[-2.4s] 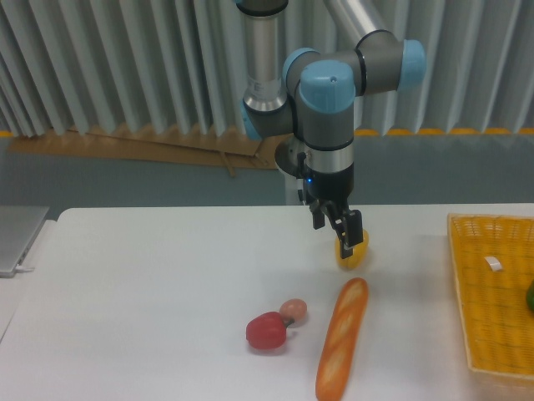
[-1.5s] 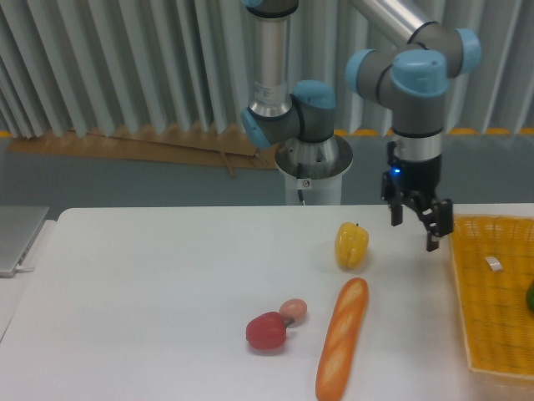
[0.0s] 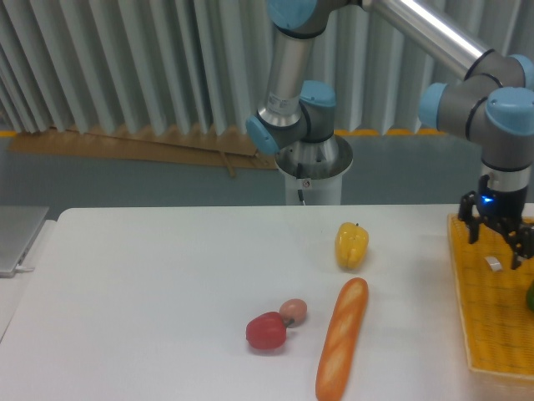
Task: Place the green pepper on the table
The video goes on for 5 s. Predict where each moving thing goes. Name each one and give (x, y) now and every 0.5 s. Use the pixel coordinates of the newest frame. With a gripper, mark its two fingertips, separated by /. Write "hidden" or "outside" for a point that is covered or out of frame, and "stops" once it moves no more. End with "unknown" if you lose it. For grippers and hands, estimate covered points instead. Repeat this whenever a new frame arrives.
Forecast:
gripper: (513, 267)/(472, 243) outside/(507, 252) outside/(512, 266) outside/(521, 263) outside outside/(523, 269) outside/(527, 271) outside outside/(526, 265) outside/(523, 272) outside/(520, 276)

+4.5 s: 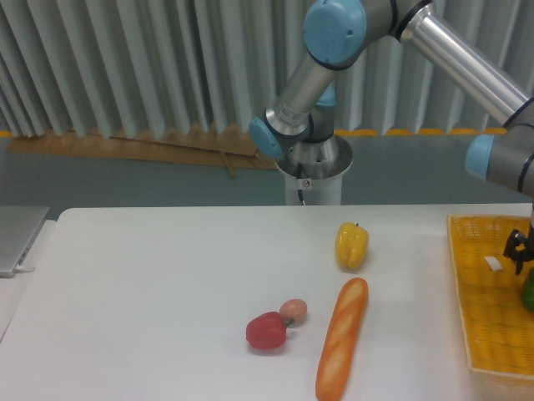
green bell pepper: (532, 292) (532, 292) (532, 291) (531, 291) (522, 287) (483, 274) (412, 268) (337, 270) (290, 277) (263, 288) (240, 284)
gripper: outside/(523, 272) outside/(520, 276) outside/(522, 282) outside/(523, 284) outside/(513, 281) (505, 282)/(477, 266) (430, 278)/(407, 258) (349, 282)/(334, 260) (299, 289)/(287, 267) (275, 302)/(260, 283) (249, 297)/(237, 279)

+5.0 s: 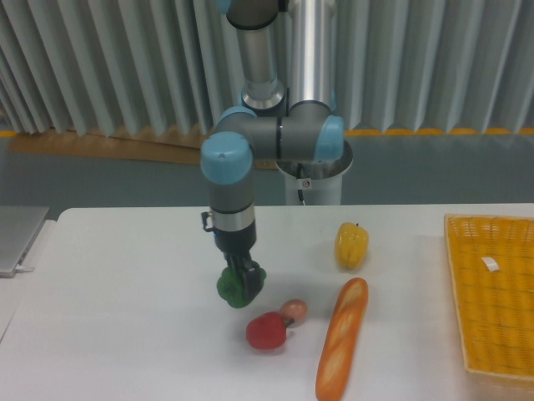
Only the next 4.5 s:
green bell pepper: (240, 284) (236, 272) (233, 274) (230, 280) (229, 285) stops
gripper: (249, 297)/(237, 279) (238, 285)/(233, 265) (232, 288)/(229, 268) (233, 296)/(230, 276) (229, 300)/(226, 275) (226, 302)/(222, 270) (226, 295)/(222, 264) (262, 281)/(250, 251) (279, 236)/(263, 208) (302, 198)/(284, 173)

